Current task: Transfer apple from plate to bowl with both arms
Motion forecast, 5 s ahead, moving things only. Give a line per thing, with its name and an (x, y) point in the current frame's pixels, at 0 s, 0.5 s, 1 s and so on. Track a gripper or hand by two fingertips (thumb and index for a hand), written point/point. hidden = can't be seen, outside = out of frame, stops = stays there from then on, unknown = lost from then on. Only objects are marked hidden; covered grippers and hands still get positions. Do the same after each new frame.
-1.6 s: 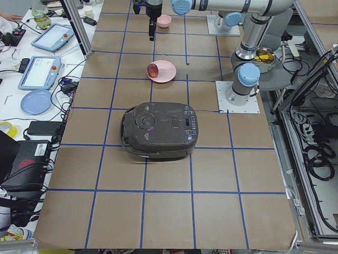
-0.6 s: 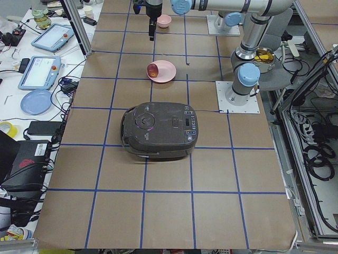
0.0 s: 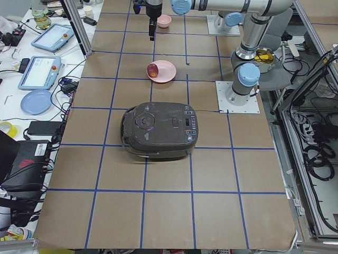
red apple: (153, 70) (153, 70) (153, 70) (153, 70) (153, 70) (153, 70) (153, 70) (152, 69) (151, 66) (149, 63) (150, 56)
robot's left gripper: (152, 42)/(154, 31) (152, 42)/(154, 31) (152, 42)/(154, 32) (152, 43)/(154, 33) (151, 57)/(152, 46) (155, 66)/(155, 56) (155, 70)/(155, 60) (154, 73)/(154, 63) (154, 75)/(154, 66) (151, 71)/(152, 63) (152, 63)/(153, 55)
robot's right gripper: outside outside outside outside outside outside (147, 7)/(148, 0) (157, 19)/(158, 13) (162, 21)/(162, 16) (163, 20)/(163, 18) (159, 19)/(160, 19)

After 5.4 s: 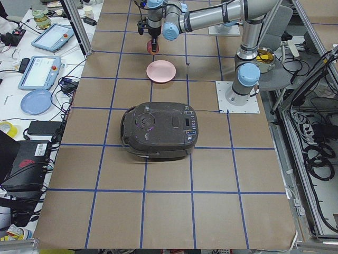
red apple: (153, 47) (157, 44) (159, 42) (158, 37) (156, 34) (154, 32) (156, 34) (158, 36) stops
human hand: outside outside outside (4, 15)/(6, 18) (9, 17)/(12, 18) (15, 20)/(20, 17) stops
robot's left gripper: (154, 53)/(154, 45) (159, 50)/(159, 42) (161, 46)/(161, 38) (160, 43)/(159, 35) (157, 38)/(155, 30) (157, 38)/(155, 29) (159, 40)/(157, 32) (159, 41)/(157, 31) (159, 40)/(157, 30) (157, 41)/(158, 31) (154, 43)/(154, 32)
robot's right gripper: (157, 26)/(157, 26) (160, 34)/(160, 34) (161, 35)/(161, 33) (154, 24)/(156, 17) (152, 5)/outside outside stops

